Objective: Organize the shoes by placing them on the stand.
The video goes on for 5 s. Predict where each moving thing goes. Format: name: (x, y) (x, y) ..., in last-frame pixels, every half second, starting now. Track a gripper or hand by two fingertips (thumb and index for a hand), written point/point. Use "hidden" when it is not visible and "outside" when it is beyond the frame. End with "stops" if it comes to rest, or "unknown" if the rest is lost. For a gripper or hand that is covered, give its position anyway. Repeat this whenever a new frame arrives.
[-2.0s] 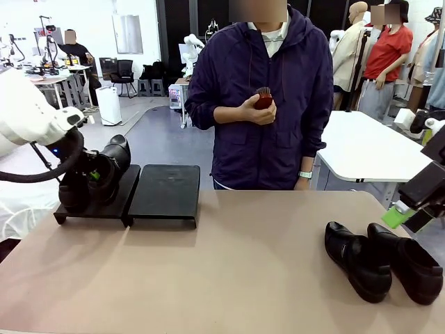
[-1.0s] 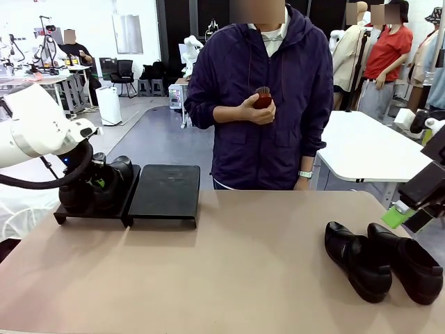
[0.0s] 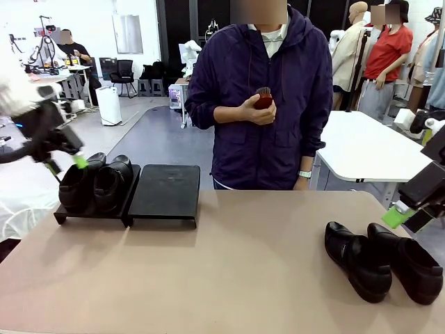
red-brown shoe brush: (263, 98) (263, 98) (262, 97) (262, 97) (262, 98) (261, 98) (263, 96) (267, 96) (272, 97) (277, 98) (281, 98)
hand on the left: (259, 95)/(274, 102) (258, 95)/(274, 101) (258, 94)/(273, 101) (258, 94)/(273, 101) (257, 94)/(273, 101) (257, 94)/(273, 100) (259, 93)/(274, 100) (264, 93)/(278, 100) (269, 94)/(283, 101) (274, 94)/(287, 102) (278, 95)/(291, 102)
hand on the right: (293, 198)/(296, 208) (292, 197)/(295, 208) (292, 197)/(295, 207) (292, 196)/(295, 207) (291, 196)/(294, 207) (291, 196)/(294, 206) (292, 195)/(295, 205) (293, 195)/(296, 206) (295, 195)/(298, 206) (298, 196)/(301, 207) (302, 197)/(305, 208)
robot's left gripper: (81, 167)/(58, 172) (4, 190)/outside (1, 223)/outside (1, 213)/outside stops
robot's right gripper: (408, 230)/(386, 223) (408, 230)/(386, 223) (408, 230)/(386, 223) (408, 230)/(386, 223) (409, 229)/(384, 228) (428, 216)/(392, 224) (422, 235)/(386, 242) (411, 240)/(378, 241) (403, 244)/(370, 243) (396, 252)/(364, 251) (393, 256)/(361, 254)

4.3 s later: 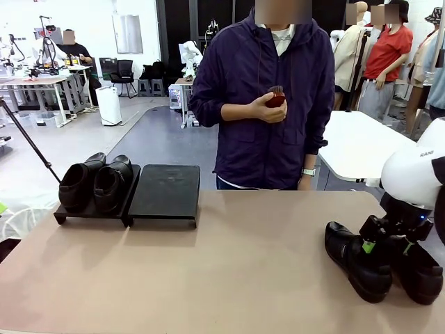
black leather shoe: (359, 262) (359, 262) (359, 262) (359, 262) (358, 259) (336, 252) (280, 245) (234, 248) (227, 257) stops
red-brown shoe brush: (275, 97) (279, 98) (283, 98) (286, 98) (285, 98) (275, 100) (261, 102) (252, 105) (251, 107) stops
hand on the left: (273, 94)/(286, 102) (277, 94)/(290, 102) (281, 95)/(294, 103) (283, 95)/(297, 102) (282, 95)/(295, 102) (271, 97)/(285, 104) (257, 100)/(272, 106) (248, 103)/(263, 109) (247, 105)/(262, 111) stops
hand on the right: (296, 196)/(299, 206) (300, 197)/(303, 207) (305, 198)/(308, 209) (308, 200)/(310, 210) (308, 201)/(311, 211) (301, 202)/(304, 212) (288, 202)/(291, 213) (280, 202)/(282, 213) outside outside outside
robot's right gripper: (399, 249)/(367, 248) (394, 255)/(362, 254) (388, 256)/(363, 255) (379, 259)/(368, 259) (373, 257)/(372, 257) (365, 240)/(364, 239) (281, 237)/(280, 237) (245, 252)/(244, 251) (240, 255)/(238, 255) (240, 255)/(238, 255) (250, 243)/(234, 241)

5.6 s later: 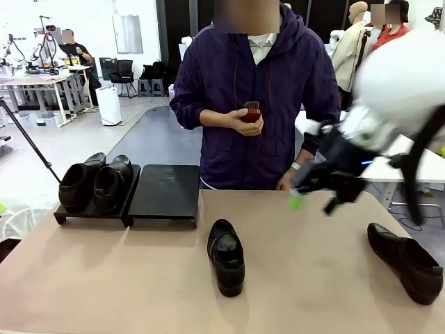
red-brown shoe brush: (251, 112) (255, 115) (259, 111) (264, 109) (264, 109) (262, 108) (260, 106) (260, 104) (264, 104) (268, 104) (269, 105)
hand on the left: (247, 111)/(261, 117) (251, 114)/(266, 120) (255, 109)/(270, 115) (259, 106)/(275, 113) (259, 106)/(275, 113) (258, 105)/(273, 112) (257, 103)/(271, 110) (257, 102)/(271, 109) (260, 102)/(275, 108) (264, 102)/(278, 108) (266, 103)/(279, 109)
hand on the right: (277, 189)/(281, 198) (280, 196)/(282, 206) (289, 202)/(292, 212) (295, 202)/(298, 213) (296, 204)/(299, 214) (293, 203)/(296, 214) (290, 202)/(292, 212) (288, 201)/(291, 211) (291, 200)/(293, 211) stops
robot's left gripper: outside outside outside outside (3, 214)/outside (186, 216)/(157, 233) (262, 242)/(228, 249) (262, 241)/(229, 248) (264, 243)/(231, 249) (261, 240)/(230, 247) (254, 243)/(235, 247)
robot's right gripper: (326, 215)/(293, 206) outside/(433, 221) outside/(443, 231) outside/(440, 227) stops

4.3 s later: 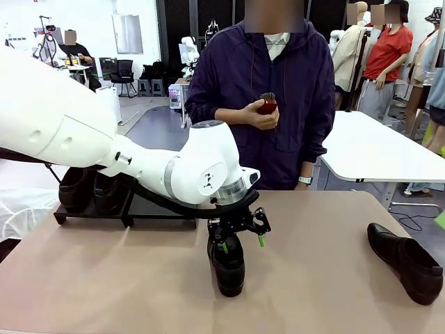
black leather shoe: (227, 257) (227, 257) (227, 257) (227, 257) (221, 243) (194, 214) (148, 191) (135, 184) (140, 186) (140, 186) (140, 170)
red-brown shoe brush: (267, 104) (268, 104) (270, 105) (268, 106) (262, 106) (258, 106) (260, 104) (264, 102) stops
hand on the left: (264, 102)/(277, 108) (265, 102)/(279, 109) (267, 103)/(280, 109) (265, 104)/(279, 110) (258, 104)/(272, 111) (254, 103)/(269, 110) (256, 101)/(270, 108) (261, 99)/(275, 106) stops
robot's left gripper: (261, 242)/(229, 249) (259, 240)/(234, 246) (246, 247)/(237, 249) (240, 249)/(238, 249) (246, 238)/(244, 237) (218, 211)/(216, 211) (144, 173)/(143, 174) (146, 181)/(144, 181) (149, 180)/(147, 181) (148, 180)/(147, 180) (152, 164)/(151, 164)

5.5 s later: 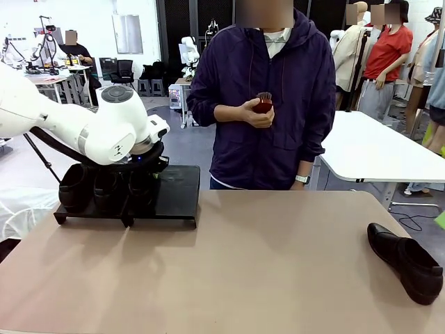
red-brown shoe brush: (263, 103) (266, 104) (266, 107) (263, 108) (262, 109) (267, 109) (273, 108) (276, 108) (277, 108) (275, 109) (272, 110)
hand on the left: (259, 100)/(273, 107) (263, 102)/(276, 109) (263, 104)/(276, 111) (260, 106)/(273, 113) (259, 107)/(273, 114) (264, 106)/(277, 113) (270, 105)/(283, 112) (274, 105)/(286, 112) (275, 106)/(287, 113) (272, 107)/(285, 114) (270, 107)/(283, 115)
hand on the right: (289, 199)/(292, 209) (292, 200)/(295, 211) (292, 201)/(294, 212) (289, 201)/(292, 212) (289, 202)/(291, 212) (291, 201)/(294, 212) (296, 201)/(298, 212) stops
robot's left gripper: (154, 175)/(152, 175) (159, 176)/(155, 176) (164, 166)/(147, 165) (168, 149)/(141, 149) (132, 156)/(104, 161) (121, 185)/(93, 201) (120, 193)/(93, 209) stops
robot's right gripper: outside/(440, 227) outside/(440, 227) outside/(440, 227) outside/(440, 227) outside/(440, 227) outside/(440, 227) outside/(440, 227) outside/(440, 227) outside/(440, 238) outside outside/(420, 249)

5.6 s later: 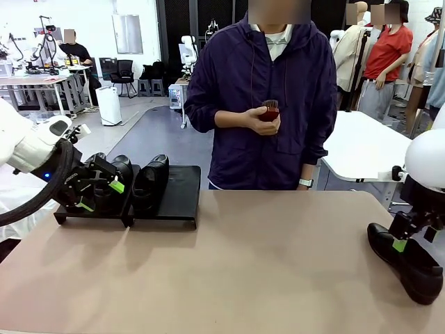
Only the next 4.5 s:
black leather shoe: (407, 263) (407, 263) (407, 263) (407, 263) (407, 263) (408, 261) (414, 244) (426, 219) (417, 213) (357, 223)
red-brown shoe brush: (269, 111) (271, 111) (272, 111) (273, 111) (269, 111) (265, 111) (263, 111) (261, 111) (258, 110) (253, 110)
hand on the left: (266, 109)/(280, 115) (268, 108)/(281, 115) (269, 108)/(282, 115) (269, 108)/(282, 115) (266, 108)/(279, 115) (262, 108)/(276, 115) (259, 108)/(273, 115) (258, 108)/(271, 115) (254, 108)/(267, 115) (250, 108)/(264, 115)
hand on the right: (295, 202)/(298, 213) (297, 203)/(300, 213) (299, 203)/(302, 214) (300, 204)/(303, 214) (297, 204)/(300, 214) (294, 204)/(297, 214) (291, 203)/(294, 214) (289, 202)/(292, 213) (286, 202)/(289, 212) (284, 201)/(286, 212)
robot's right gripper: (426, 240)/(396, 247) (419, 246)/(390, 250) (418, 252)/(389, 256) (412, 255)/(385, 259) (402, 260)/(388, 263) (401, 265)/(399, 265) (405, 252)/(404, 253) (431, 213)/(429, 213) (425, 214)/(423, 215) (330, 224)/(328, 224)

